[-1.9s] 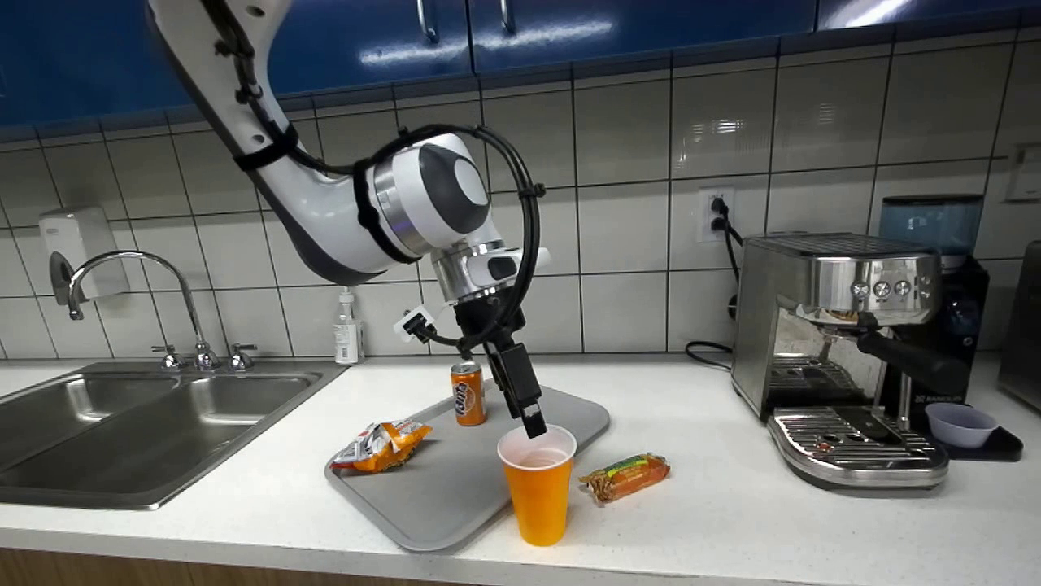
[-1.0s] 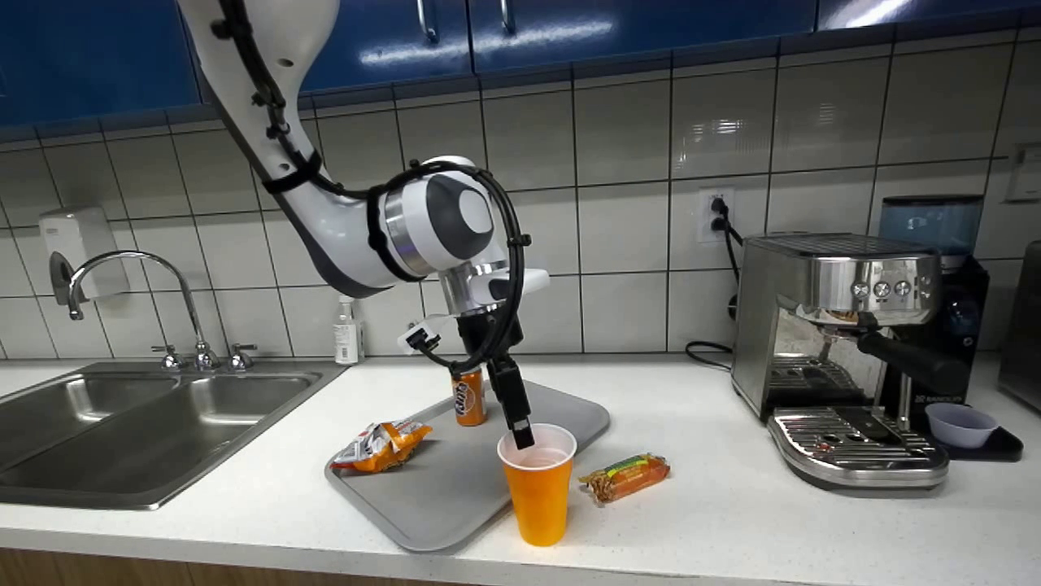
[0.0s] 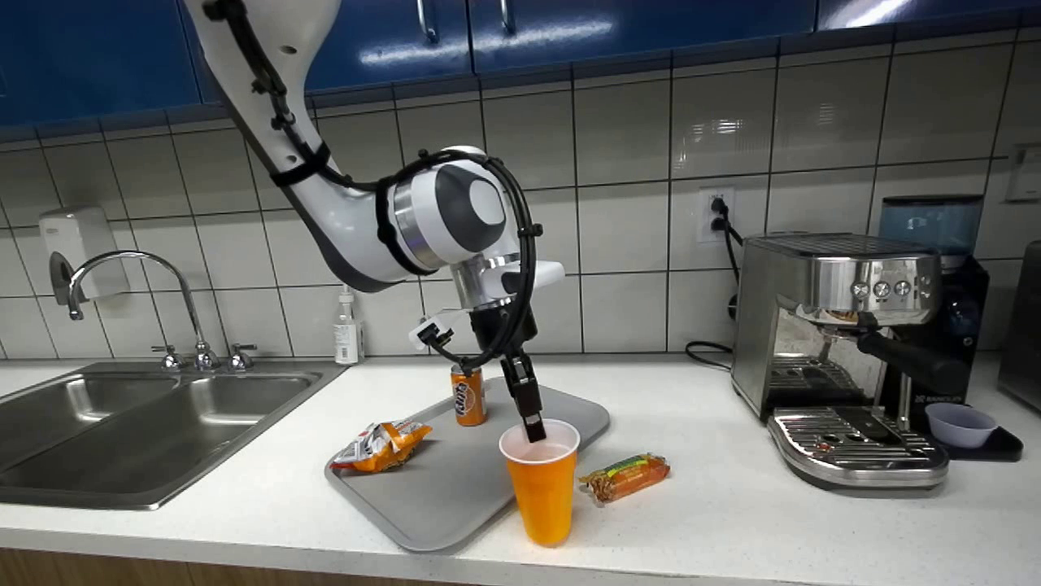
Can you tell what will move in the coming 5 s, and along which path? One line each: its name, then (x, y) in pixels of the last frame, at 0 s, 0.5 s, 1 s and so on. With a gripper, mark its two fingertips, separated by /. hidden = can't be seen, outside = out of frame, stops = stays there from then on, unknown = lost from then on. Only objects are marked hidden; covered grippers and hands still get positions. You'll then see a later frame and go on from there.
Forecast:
orange plastic cup: (542, 482) (528, 454) (488, 436) (452, 427) (433, 436) (430, 446) stops
gripper: (539, 441)/(538, 439) (526, 416)/(525, 415) (489, 397)/(488, 396) (446, 391)/(445, 390) (428, 402)/(427, 402) (424, 412)/(423, 411) (427, 405)/(420, 395) (434, 389)/(423, 376) (457, 381)/(447, 366) (496, 385)/(485, 368) (532, 395)/(518, 376)

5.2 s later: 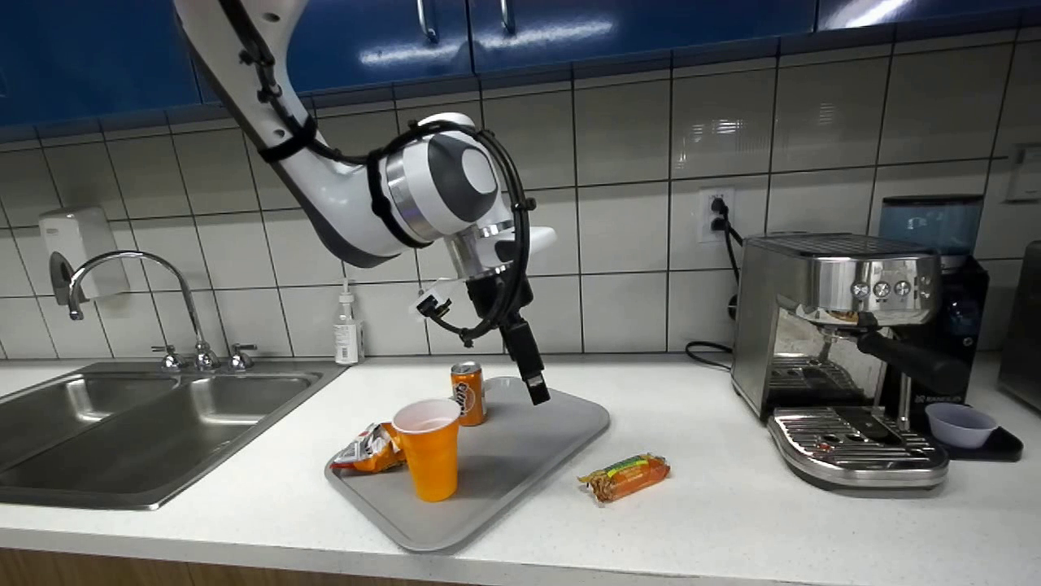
gripper: (544, 401)/(529, 381) (551, 402)/(536, 382) (550, 404)/(535, 384) (544, 415)/(532, 393) (556, 423)/(543, 400) (581, 430)/(563, 408) (607, 439)/(581, 418) (626, 447)/(596, 427) (637, 461)/(606, 438) (641, 473)/(608, 447) (642, 486)/(610, 458)

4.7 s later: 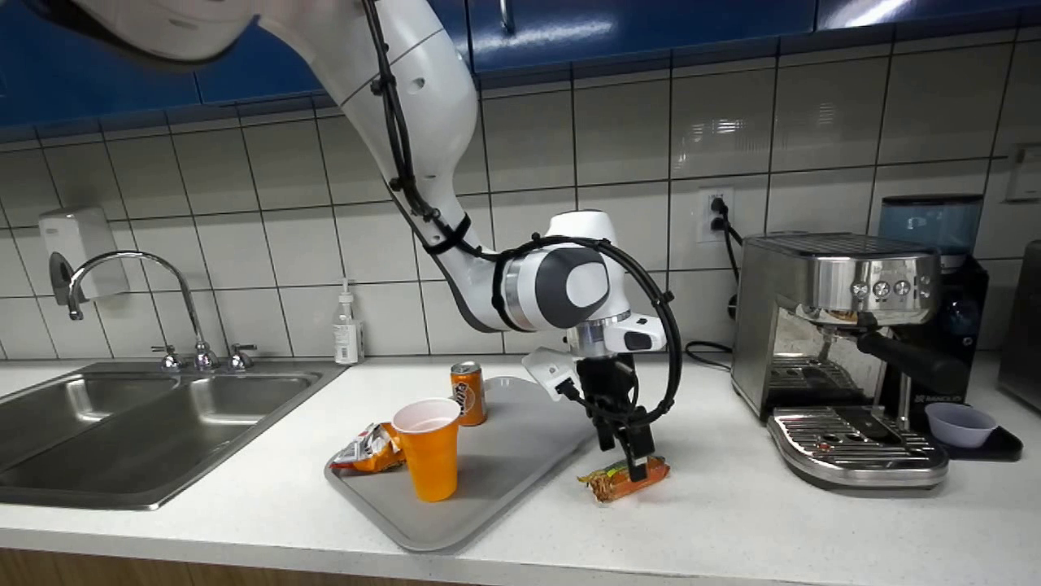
orange wrapped snack bar: (625, 477) (625, 477) (625, 473) (627, 466) (608, 444) (588, 423) (560, 413) (535, 414) (527, 422) stops
gripper: (641, 480)/(609, 453) (643, 488)/(612, 461) (638, 485)/(624, 472) (641, 478)/(627, 466) (634, 454)/(620, 443) (602, 430)/(589, 421) (572, 420)/(559, 413) (547, 420)/(534, 413) (538, 427)/(525, 420) (544, 427)/(518, 413) (545, 415)/(516, 399)

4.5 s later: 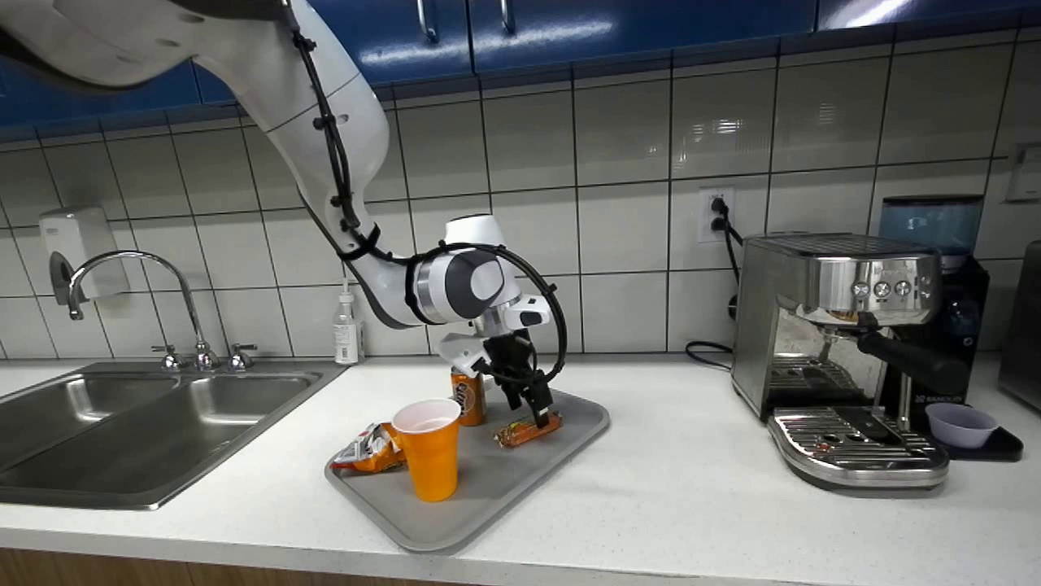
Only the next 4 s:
gripper: (544, 426)/(517, 411) (545, 414)/(516, 398) (538, 406)/(509, 389) (526, 398)/(497, 380) (501, 393)/(471, 375) (468, 393)/(437, 377) (441, 395)/(406, 382) (439, 388)/(404, 377) (433, 381)/(397, 371)

